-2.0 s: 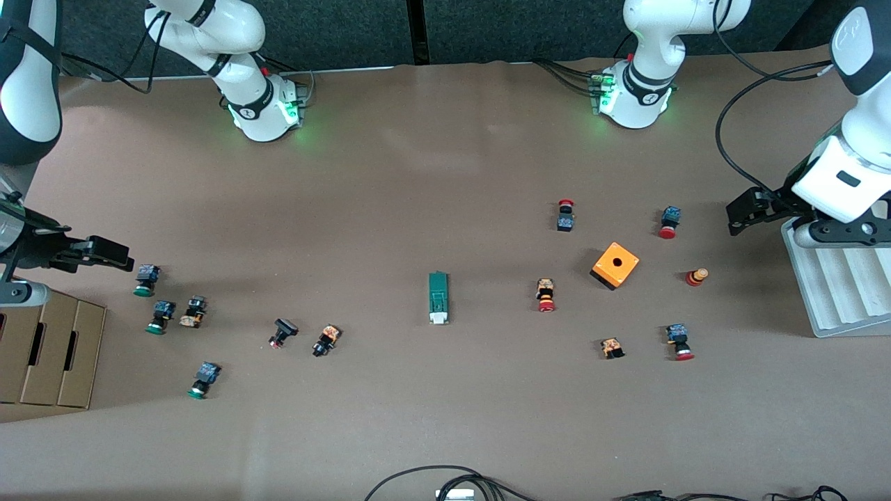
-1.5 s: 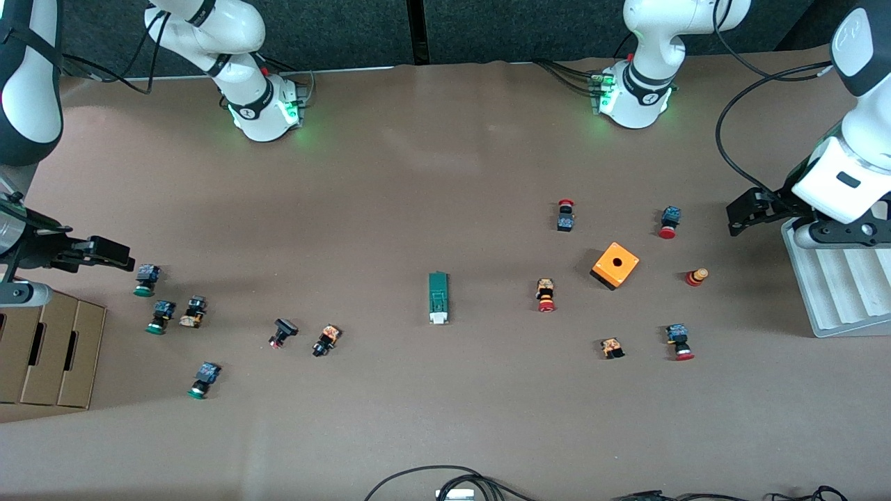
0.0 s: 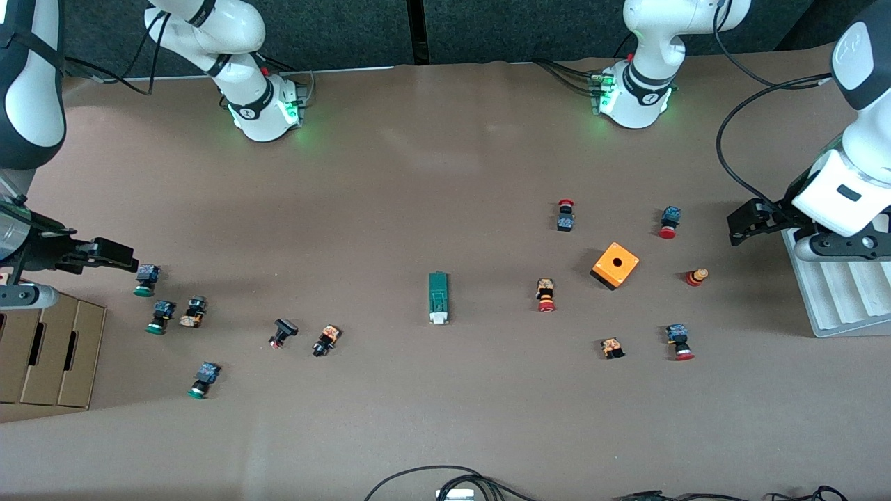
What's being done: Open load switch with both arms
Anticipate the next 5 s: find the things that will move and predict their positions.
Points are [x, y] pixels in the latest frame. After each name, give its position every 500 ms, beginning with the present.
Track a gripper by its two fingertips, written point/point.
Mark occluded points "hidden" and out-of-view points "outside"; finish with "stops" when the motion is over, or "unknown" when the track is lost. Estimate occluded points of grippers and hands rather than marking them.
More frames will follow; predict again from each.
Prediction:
robot's left gripper: [734, 242]/[793, 242] [728, 242]/[787, 242] [706, 240]/[763, 241] [640, 240]/[693, 237] [555, 253]/[605, 246] [478, 273]/[524, 266] [435, 274]/[477, 264] [416, 277]/[455, 270] [412, 276]/[448, 272] [416, 282]/[450, 280] [421, 283]/[452, 281]
robot's right gripper: [84, 269]/[135, 268] [91, 272]/[140, 270] [91, 272]/[140, 271] [93, 273]/[142, 272] [92, 274]/[141, 272] [106, 281]/[154, 279] [128, 288]/[172, 286] [133, 300]/[176, 291] [170, 322]/[206, 300] [178, 339]/[210, 307] [203, 346]/[232, 310]

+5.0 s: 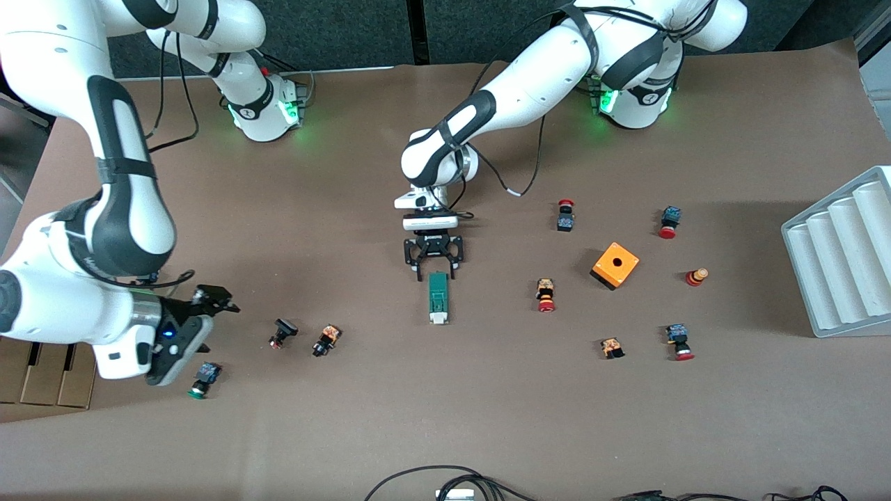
robot's right gripper: [208, 347]/[236, 310] [271, 361]/[296, 321] [326, 361]/[344, 320] [371, 351]/[382, 311] [402, 341]/[408, 302] [417, 340]/[421, 303] [435, 330]/[438, 299] [437, 329]/[440, 302] stops

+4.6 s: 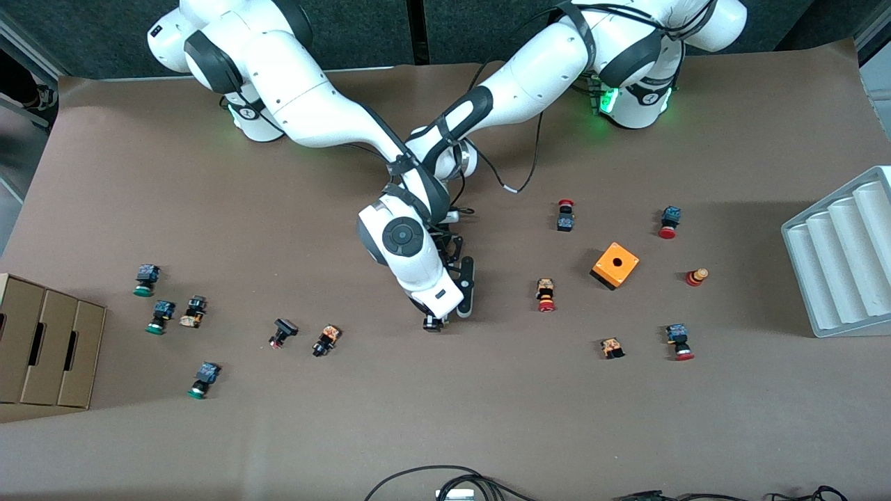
robot's right gripper: [440, 325]/[442, 302] [442, 325]/[443, 306] [442, 325]/[444, 309] [442, 325]/[443, 310] [442, 325]/[443, 310] [442, 324]/[443, 310] [442, 323]/[443, 309] [441, 318]/[443, 303] [441, 315]/[443, 300] [441, 311]/[442, 296] [439, 306]/[441, 291]

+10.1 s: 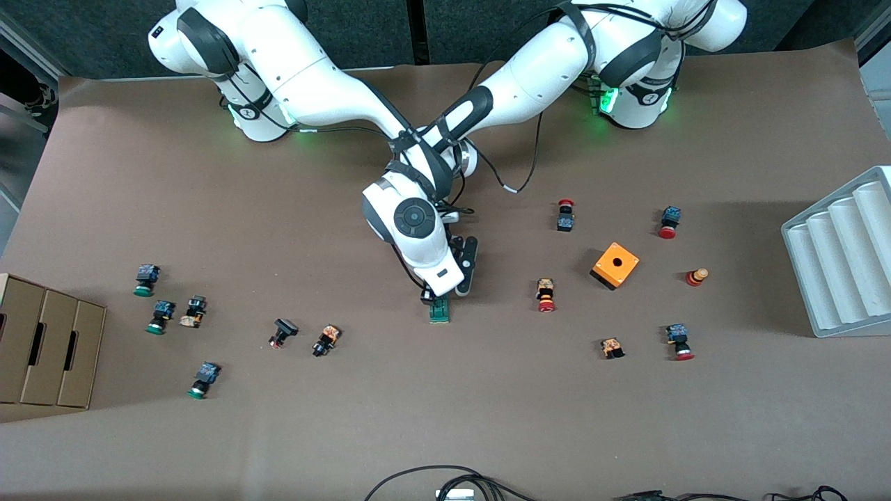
robot's right gripper: [436, 291]/[439, 277] [436, 291]/[439, 276] [434, 287]/[438, 272] [434, 286]/[438, 271] [435, 284]/[439, 269] [436, 284]/[441, 270] [437, 285]/[441, 270] [437, 286]/[441, 271] [430, 290]/[438, 264] [359, 309]/[383, 268] [253, 323]/[289, 285]

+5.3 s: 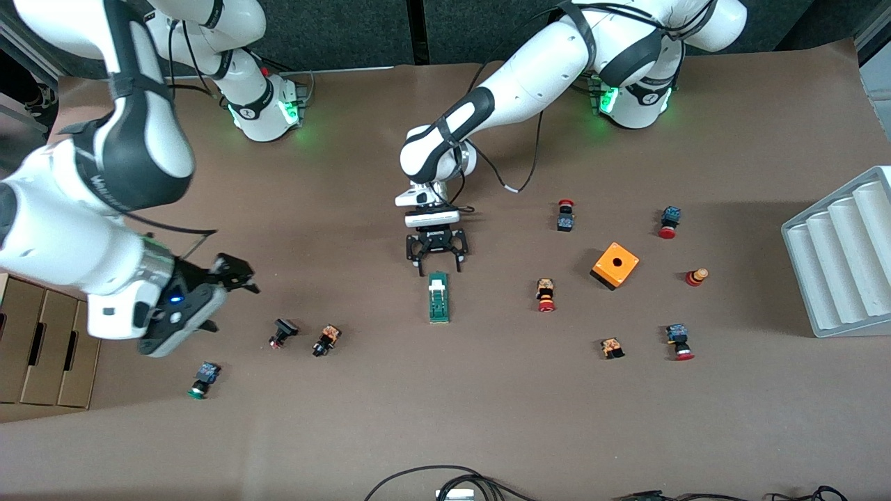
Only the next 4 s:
robot's left gripper: [423, 278]/[457, 274] [413, 263]/[448, 257] [425, 259]/[459, 257] [449, 257]/[484, 266] [489, 269]/[532, 282] [579, 253]/[628, 264] [677, 250]/[731, 256] [745, 236]/[802, 238] [728, 230]/[784, 233]
robot's right gripper: [219, 326]/[257, 291] [119, 321]/[164, 293] [109, 310]/[157, 304] [73, 303]/[119, 307] [74, 275]/[123, 276] [75, 250]/[125, 251] [75, 246]/[125, 246] stops

